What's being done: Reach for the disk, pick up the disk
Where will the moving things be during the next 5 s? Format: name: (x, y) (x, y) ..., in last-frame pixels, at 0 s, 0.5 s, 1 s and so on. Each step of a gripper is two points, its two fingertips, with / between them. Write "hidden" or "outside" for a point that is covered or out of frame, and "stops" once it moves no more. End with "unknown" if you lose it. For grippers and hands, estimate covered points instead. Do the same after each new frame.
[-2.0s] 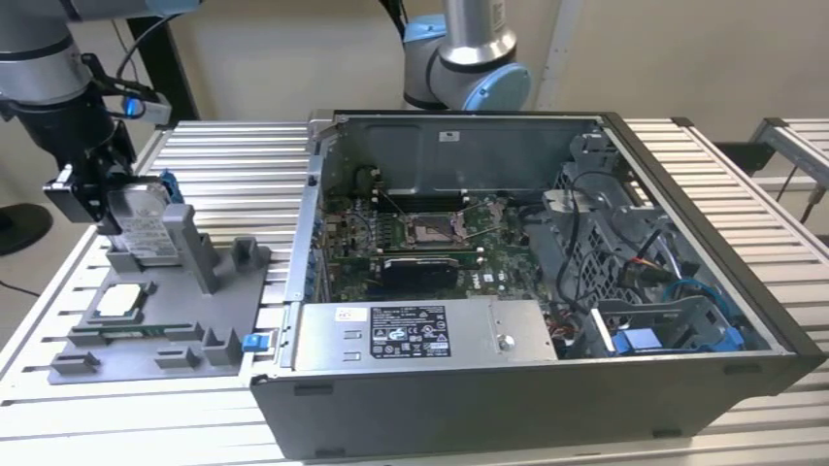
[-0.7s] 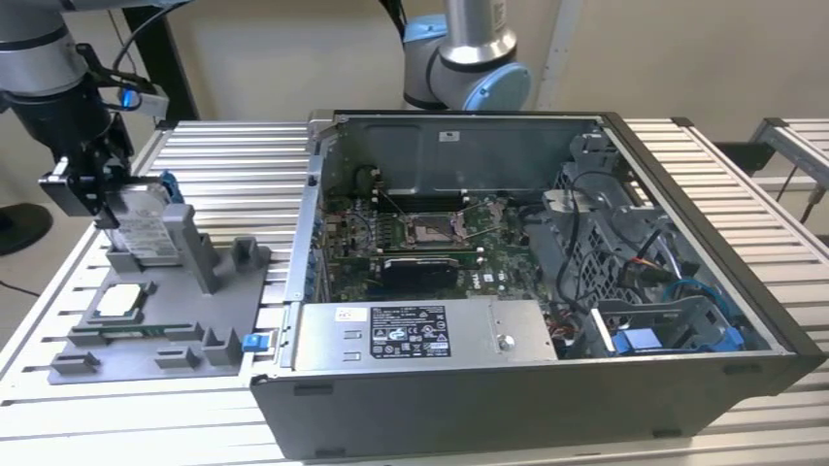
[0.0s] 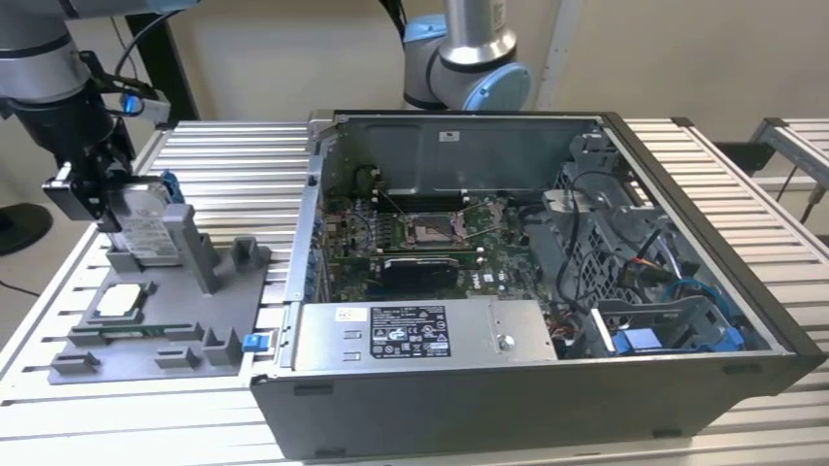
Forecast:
black robot gripper: (111, 230)/(131, 197) (114, 230)/(129, 202) (116, 230)/(128, 205) (117, 229)/(127, 208) stops

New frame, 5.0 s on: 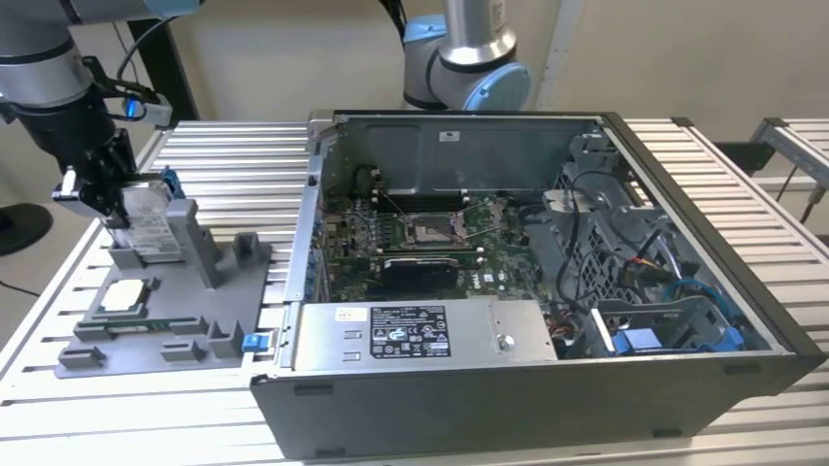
hard disk in blue caddy: (149, 219) (149, 219) (148, 216) (145, 212) (144, 211) (143, 209) (141, 205) (140, 203) (138, 199) stops
black robot gripper: (119, 227)/(124, 214) (119, 227)/(124, 214) (118, 224)/(123, 211) (115, 220)/(120, 207) (114, 218)/(119, 205) (113, 217)/(118, 204) (111, 213)/(116, 200) (109, 210)/(114, 197) (107, 207)/(112, 194) (105, 204)/(110, 191) (103, 200)/(109, 188)

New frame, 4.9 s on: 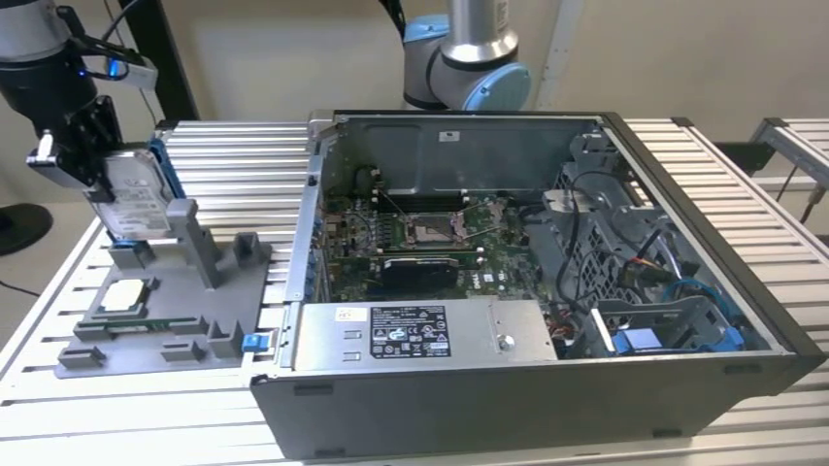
hard disk in blue caddy: (135, 194) (134, 192) (133, 190) (132, 188) (131, 186) (131, 184) (129, 182) (128, 180) (127, 178) (126, 175) (122, 170)
black robot gripper: (104, 201)/(109, 188) (103, 200)/(108, 187) (101, 198)/(107, 185) (100, 195)/(105, 183) (99, 194)/(104, 181) (98, 192)/(104, 179) (97, 188)/(102, 175) (96, 186)/(101, 173) (95, 185)/(100, 172) (93, 182)/(98, 169) (90, 176)/(95, 163)

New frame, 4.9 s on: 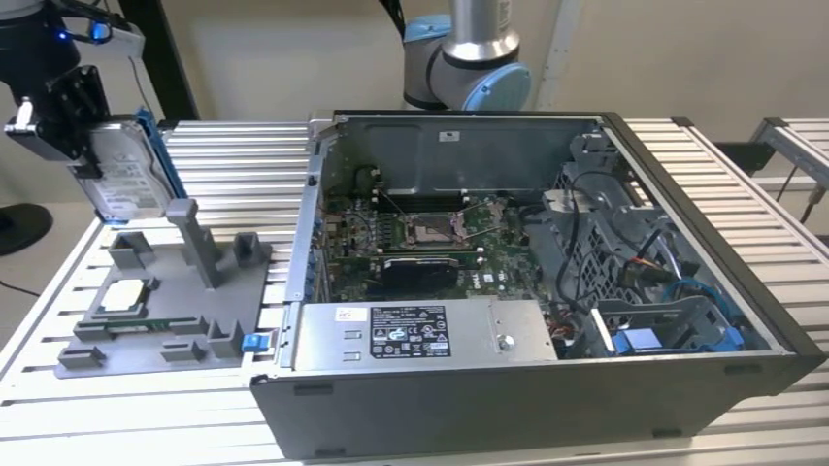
hard disk in blue caddy: (123, 171) (120, 164) (117, 158) (114, 151) (111, 145) (107, 137) (103, 129) (99, 121) (96, 114) (93, 107) (90, 101)
black robot gripper: (91, 177)/(96, 164) (87, 172)/(92, 159) (83, 165)/(89, 153) (79, 158)/(85, 146) (75, 151)/(81, 139) (71, 144)/(77, 132) (67, 136)/(73, 125) (62, 129)/(69, 117) (58, 122)/(65, 110) (54, 115)/(61, 104) (50, 109)/(56, 97)

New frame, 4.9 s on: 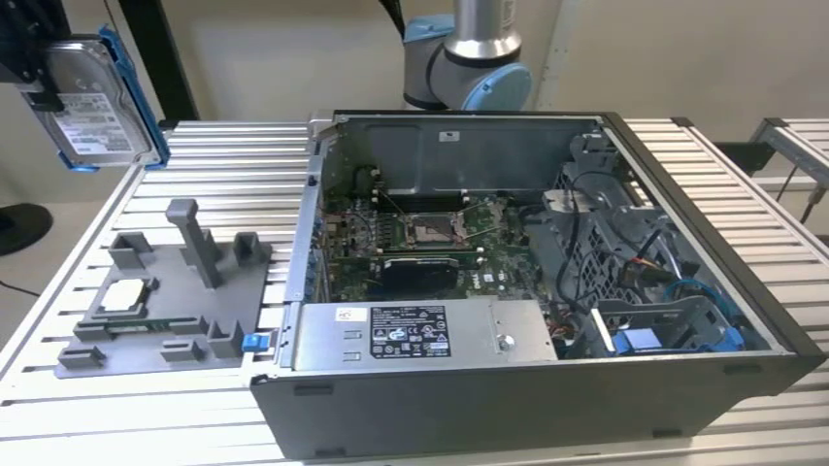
hard disk in blue caddy: (91, 102) (87, 96) (84, 89) (81, 83) (78, 76) (75, 70) (73, 66) (71, 62) (69, 59) stops
black robot gripper: (50, 110)/(57, 98) (46, 104)/(53, 92) (42, 97)/(49, 85) (38, 90)/(45, 79) (35, 83)/(42, 72) (31, 76)/(38, 66) (28, 72)/(36, 62) (27, 69)/(35, 58) (25, 65)/(33, 55) (24, 62)/(31, 51) (32, 61)/(40, 50)

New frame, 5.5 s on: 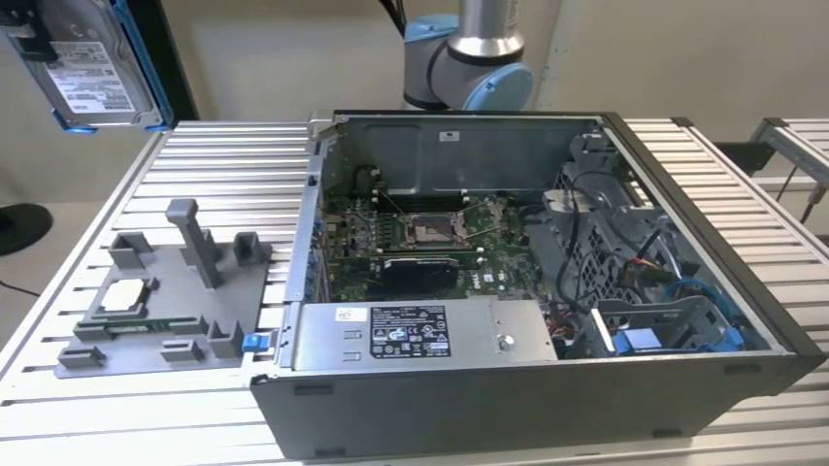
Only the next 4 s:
hard disk in blue caddy: (82, 54) (91, 54) (101, 54) (111, 54) (122, 54) (133, 54) (145, 54) (157, 54) (168, 54)
black robot gripper: (43, 61)/(50, 50) (53, 61)/(61, 50) (63, 61)/(71, 50) (74, 61)/(82, 50) (85, 61)/(93, 50) (98, 61)/(106, 50) (111, 61)/(118, 50) (124, 61)/(130, 50) (136, 61)/(143, 50)

